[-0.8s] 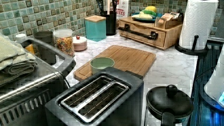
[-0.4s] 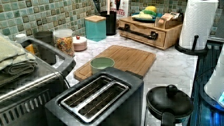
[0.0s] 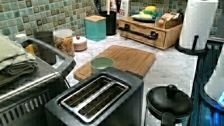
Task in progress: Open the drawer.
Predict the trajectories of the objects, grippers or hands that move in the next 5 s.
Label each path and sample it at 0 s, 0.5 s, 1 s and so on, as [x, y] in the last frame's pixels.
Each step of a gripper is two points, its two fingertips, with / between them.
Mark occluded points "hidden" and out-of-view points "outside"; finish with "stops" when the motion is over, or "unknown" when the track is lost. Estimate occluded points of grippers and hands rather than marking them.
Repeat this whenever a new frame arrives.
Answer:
black robot gripper: [100, 14]/[118, 11] [104, 17]/[119, 15] [111, 21]/[124, 18] [120, 26]/[132, 20] [126, 29]/[136, 23] [125, 31]/[135, 25] [124, 32]/[134, 27] [122, 34]/[133, 29] [123, 37]/[134, 32] [125, 40]/[135, 35] [125, 42]/[136, 37]

